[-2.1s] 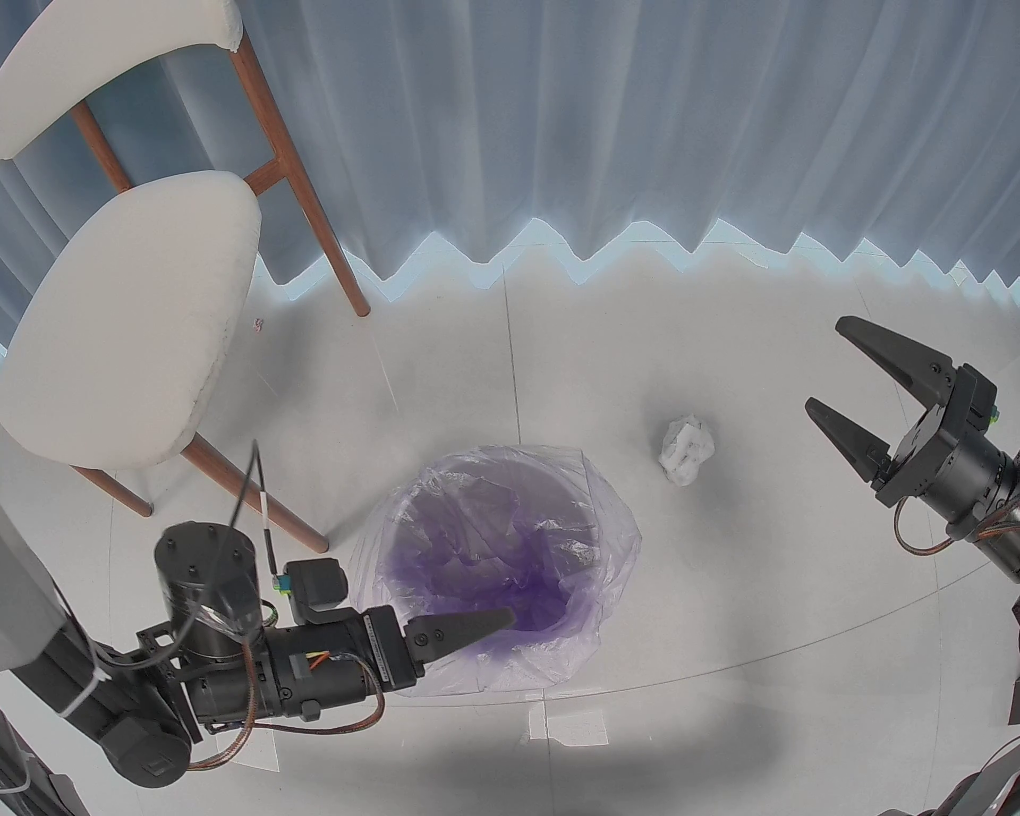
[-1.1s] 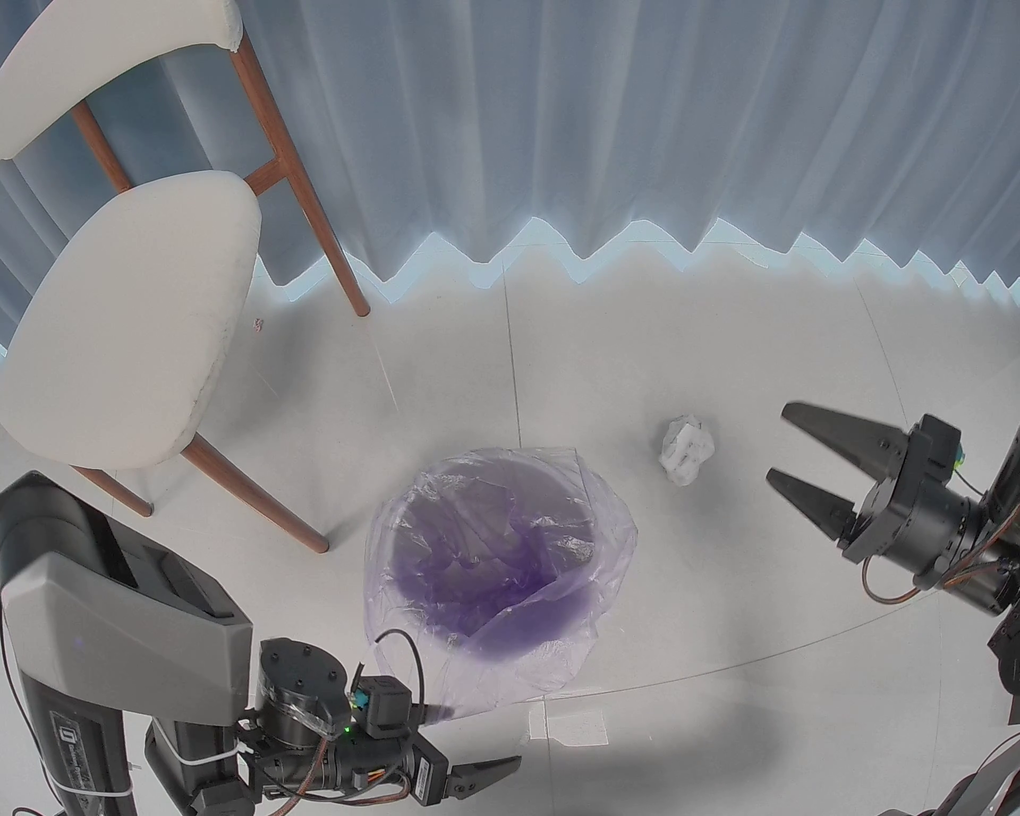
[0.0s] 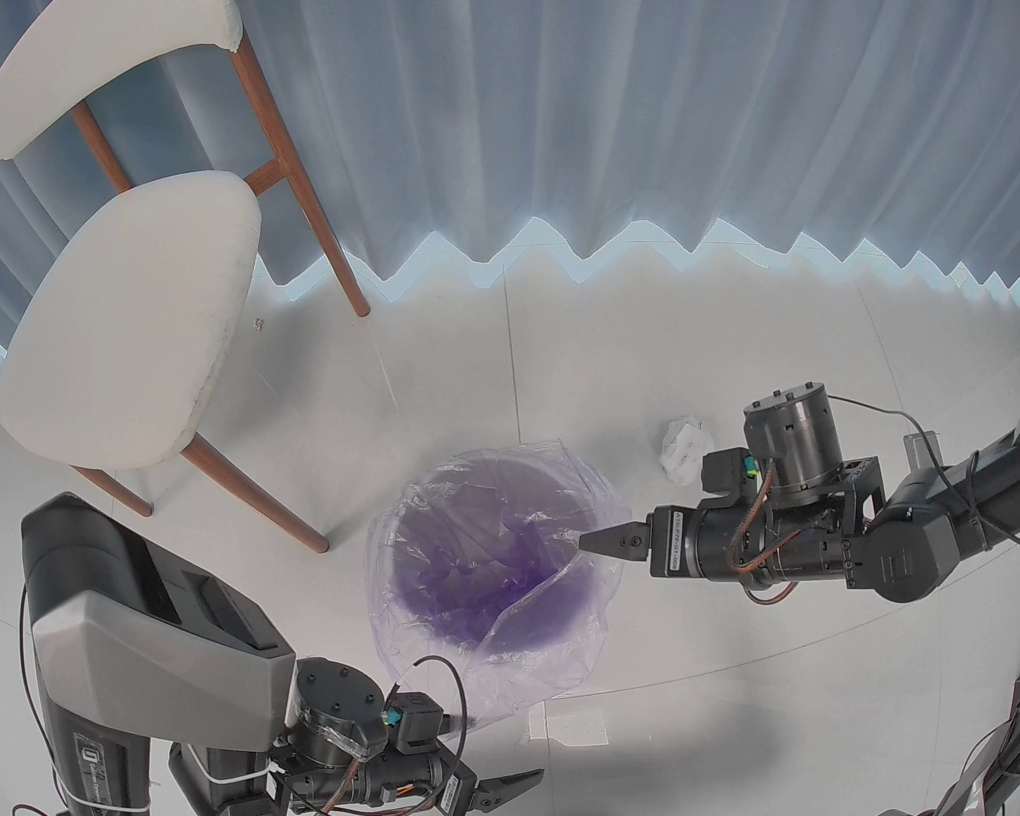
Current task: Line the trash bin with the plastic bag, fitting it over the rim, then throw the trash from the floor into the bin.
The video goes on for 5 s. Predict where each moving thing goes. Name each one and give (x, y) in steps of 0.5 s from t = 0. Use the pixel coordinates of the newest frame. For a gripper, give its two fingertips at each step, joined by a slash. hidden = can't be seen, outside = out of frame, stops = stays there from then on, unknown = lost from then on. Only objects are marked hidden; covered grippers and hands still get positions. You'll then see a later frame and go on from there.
robot's left gripper: (474, 723)/(538, 774) (479, 720)/(544, 772) (479, 726)/(544, 775) (478, 726)/(541, 770) (470, 713)/(539, 744) (457, 707)/(528, 732) (434, 686)/(508, 705) (431, 700)/(506, 722) (432, 687)/(507, 725) (361, 594)/(429, 607) (333, 601)/(387, 601)
robot's right gripper: (587, 547)/(660, 552) (571, 533)/(648, 535) (638, 546)/(708, 548) (650, 542)/(713, 549) (646, 556)/(705, 565) (635, 546)/(691, 560) (625, 533)/(678, 550) (609, 524)/(659, 543) (623, 548)/(675, 570) (668, 502)/(706, 540) (737, 440)/(758, 488)

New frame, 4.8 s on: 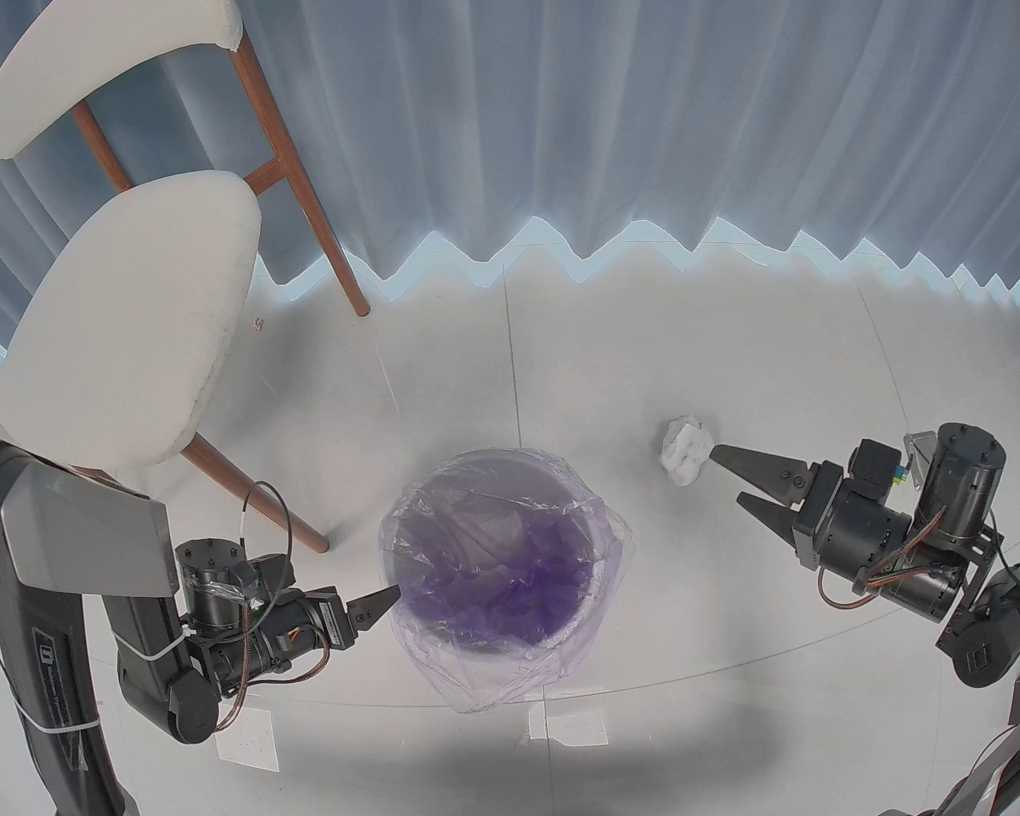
robot's left gripper: (336, 592)/(397, 593) (331, 610)/(383, 609) (338, 603)/(392, 597) (350, 591)/(407, 576) (329, 595)/(390, 586) (315, 612)/(377, 604) (314, 610)/(380, 608) (295, 568)/(367, 567) (307, 435)/(401, 450) (247, 185)/(324, 141) (249, 231)/(317, 239)
robot's right gripper: (718, 459)/(743, 504) (743, 433)/(762, 482) (737, 438)/(757, 486) (728, 442)/(751, 490) (726, 445)/(749, 492) (724, 449)/(748, 496) (724, 450)/(748, 496) (726, 448)/(750, 494) (727, 449)/(751, 496) (712, 475)/(739, 519) (670, 565)/(716, 585)

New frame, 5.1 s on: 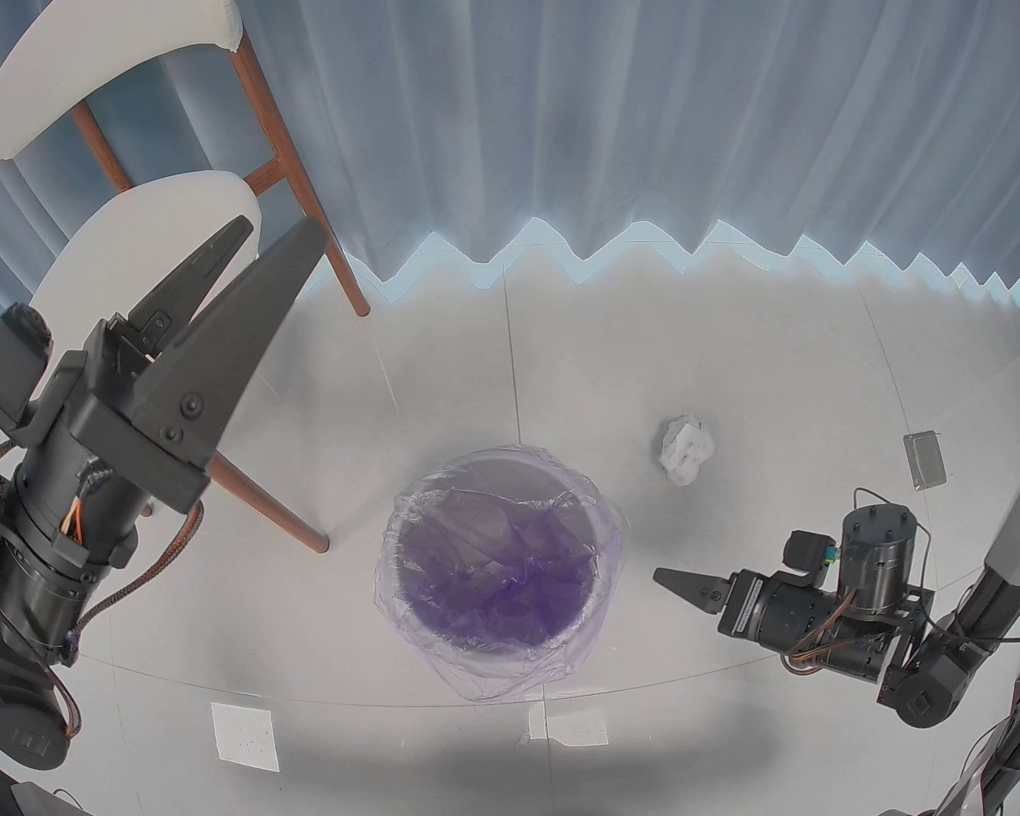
purple plastic bag: (500, 566) (500, 566) (500, 566) (498, 564) (515, 509) (530, 486) (528, 488) (519, 488) (481, 497) (462, 543) (451, 577)
round trash bin: (497, 553) (497, 553) (497, 553) (494, 552) (513, 493) (529, 472) (531, 473) (521, 473) (475, 483) (454, 530) (441, 566)
crumpled white paper: (685, 449) (685, 449) (685, 449) (685, 449) hidden (685, 449) (685, 449) (679, 450) (650, 458) (638, 494) (630, 521)
robot's left gripper: (241, 224)/(308, 232) (228, 290)/(309, 351) (219, 317)/(300, 393) (221, 328)/(302, 407) (220, 330)/(301, 410) (223, 337)/(308, 424) (233, 351)/(321, 440) (240, 374)/(322, 451) (225, 375)/(304, 451) (199, 385)/(271, 459) (186, 348)/(254, 414)
robot's right gripper: (659, 579)/(713, 594) (597, 569)/(665, 576) (562, 552)/(631, 553) (582, 551)/(594, 551) (602, 475)/(613, 478) (612, 469)/(624, 473) (599, 471)/(663, 489) (644, 479)/(707, 493) (651, 513)/(713, 522) (639, 523)/(701, 528) (627, 510)/(687, 516)

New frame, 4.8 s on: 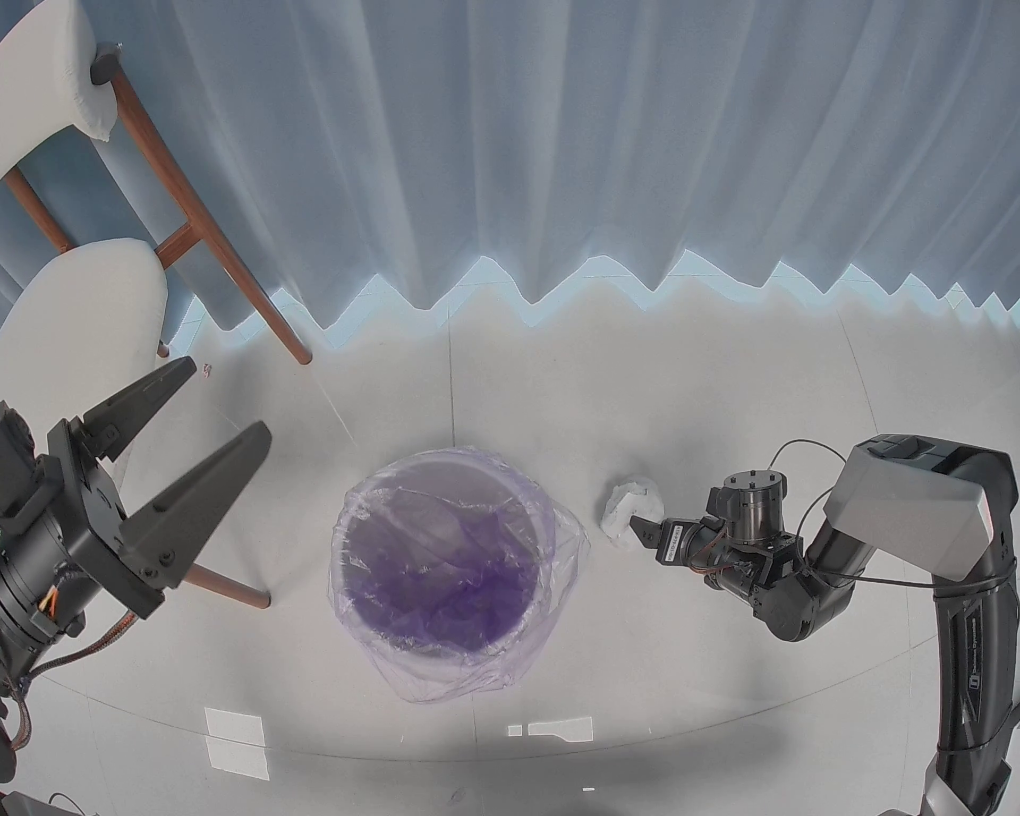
purple plastic bag: (451, 571) (452, 588) (453, 594) (453, 594) (453, 594) (458, 594) (480, 599) (507, 604) stops
round trash bin: (441, 558) (441, 577) (441, 585) (441, 585) (441, 585) (450, 585) (478, 588) (510, 593) stops
crumpled white paper: (631, 515) (629, 530) (628, 534) (640, 538) (655, 539) (591, 569) (550, 586) (521, 598) (520, 604) (491, 610) (490, 612)
robot's left gripper: (190, 364)/(259, 435) (186, 346)/(254, 410) (189, 356)/(259, 421) (193, 362)/(264, 430) (191, 353)/(260, 421) (202, 376)/(259, 448) (185, 330)/(222, 400) (187, 332)/(224, 403) (196, 356)/(237, 439) (197, 359)/(239, 443) (190, 353)/(231, 434)
robot's right gripper: (636, 523)/(697, 528) (617, 509)/(675, 516) (610, 515)/(653, 522) (639, 525)/(643, 526) (666, 515)/(671, 517) (606, 560)/(611, 562) (528, 558)/(533, 560) (532, 580)/(537, 582) (532, 587)/(537, 589) (502, 575)/(560, 600) (540, 534)/(603, 564)

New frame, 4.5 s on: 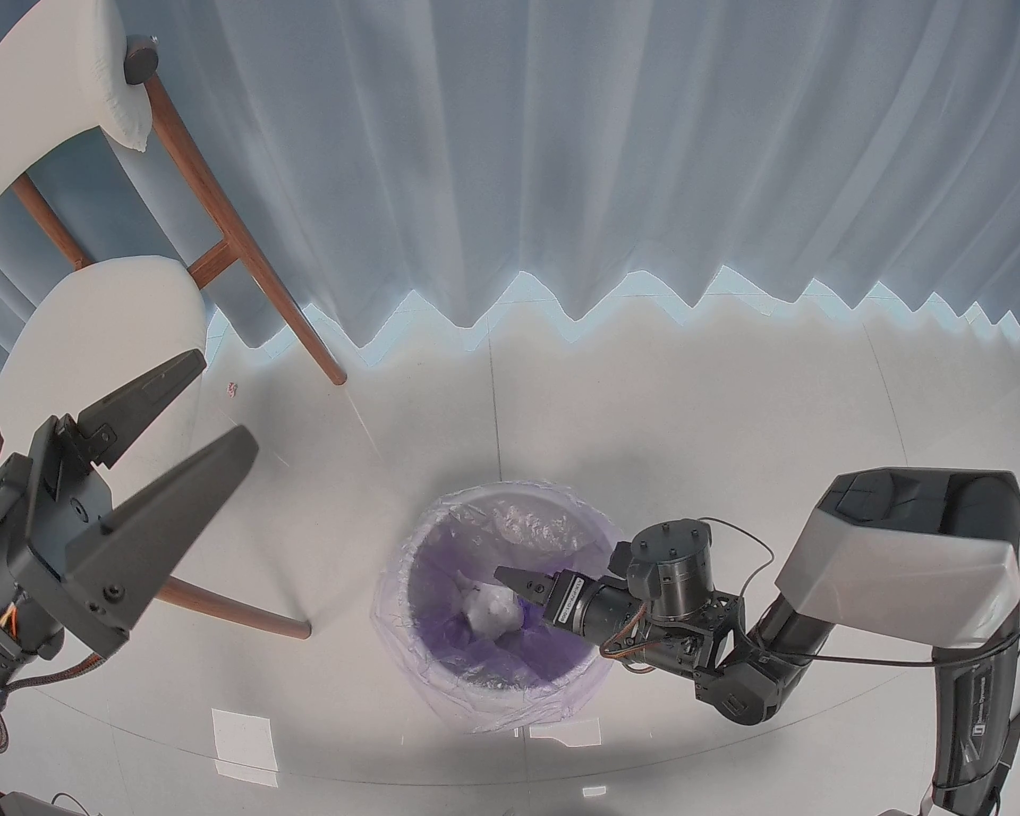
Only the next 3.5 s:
robot's left gripper: (197, 359)/(239, 443) (190, 353)/(231, 434) (168, 367)/(221, 422) (76, 454)/(130, 497) (28, 587)/(89, 636) (40, 679)/(111, 713) (63, 684)/(140, 744) (36, 681)/(102, 709)
robot's right gripper: (502, 575)/(560, 600) (540, 534)/(603, 564) (715, 482)/(763, 516) (919, 483)/(952, 500) (989, 610)/outside (977, 664)/outside (969, 675)/outside (969, 674)/outside

